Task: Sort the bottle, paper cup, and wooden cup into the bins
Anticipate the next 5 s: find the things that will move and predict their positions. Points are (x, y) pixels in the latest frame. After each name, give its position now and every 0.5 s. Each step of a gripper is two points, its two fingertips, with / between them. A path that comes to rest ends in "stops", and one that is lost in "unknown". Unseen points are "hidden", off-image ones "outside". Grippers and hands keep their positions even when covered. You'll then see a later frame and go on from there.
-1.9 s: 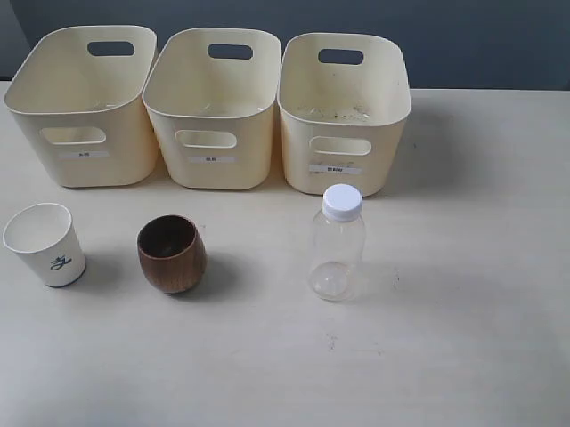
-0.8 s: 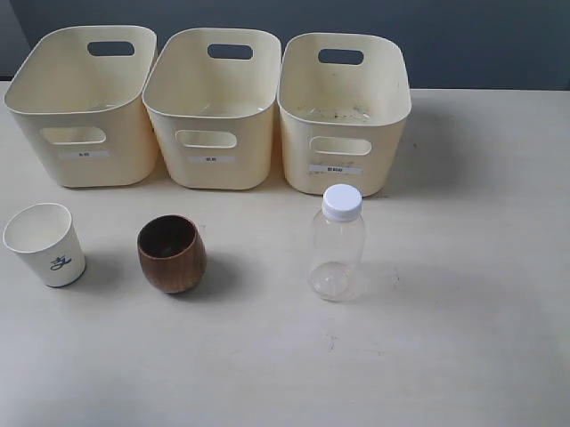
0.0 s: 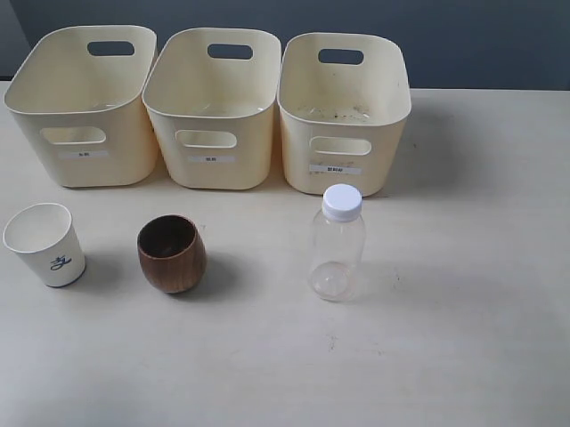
clear plastic bottle with white cap: (338, 243) (338, 243) (338, 243) (338, 243) (338, 243) (338, 243) (338, 243) (338, 243) (340, 241) (340, 149) (346, 65)
robot's right gripper: outside outside (452, 64)/(454, 64) (328, 133)/(370, 96) (309, 161)/(356, 126) (304, 193)/(348, 163) (309, 208)/(351, 176) (299, 226)/(339, 191) (318, 221)/(342, 198) (310, 66)/(344, 43) (332, 28)/(365, 19)

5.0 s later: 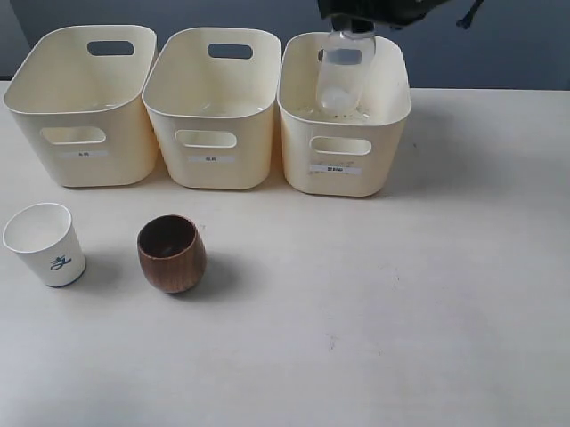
clear plastic bottle with white cap: (346, 65) (345, 120) (346, 123) hidden hidden hidden hidden (346, 123) hidden (346, 123) hidden
brown wooden cup: (172, 254) (172, 254) (172, 254) (172, 254) (171, 256) (157, 268) (149, 273) (141, 257) (109, 174) (78, 23) (94, 91)
robot's right gripper: (332, 28)/(365, 19) (324, 84)/(361, 74) (312, 27)/(354, 8) (156, 230)/(176, 184) (168, 260)/(186, 217) (148, 279)/(164, 231) (145, 286)/(156, 236) (146, 309)/(156, 265) (77, 183)/(78, 176) (66, 50)/(70, 44) (90, 89)/(93, 83)

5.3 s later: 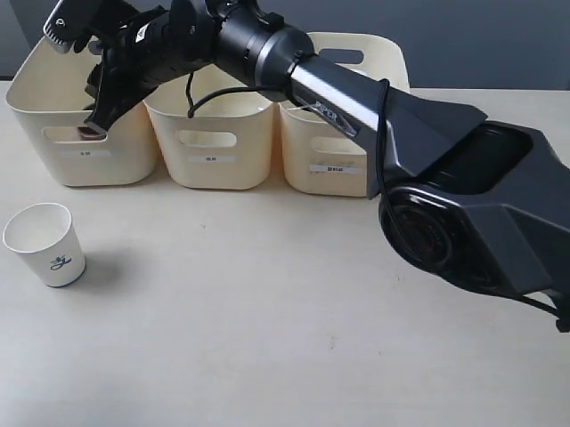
white paper cup: (45, 245) (45, 245) (45, 245) (45, 245) (45, 245) (45, 245) (106, 166) (166, 88) (215, 42) (218, 126) (218, 128)
robot's right gripper: (94, 94)/(107, 71) (76, 110)/(87, 79) (23, 241)/(21, 198) (74, 265)/(66, 228) (69, 258)/(56, 221) (59, 267)/(44, 230) (62, 228)/(62, 226) (81, 53)/(81, 51) (206, 41)/(207, 40) (208, 98)/(219, 85) (213, 40)/(213, 40)

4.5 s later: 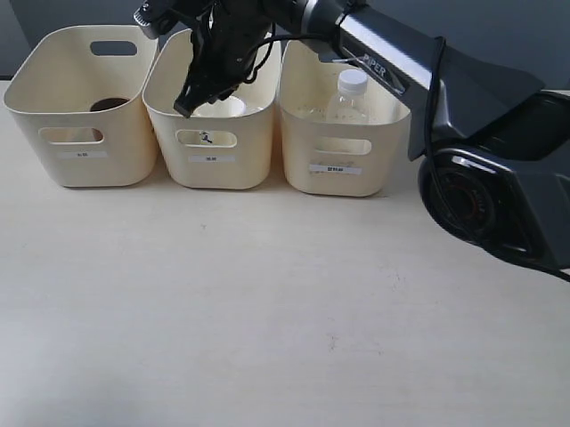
robot's right gripper: (208, 98)/(219, 85) (213, 40)/(213, 40) outside (518, 10)/(518, 10) outside outside outside outside outside outside outside

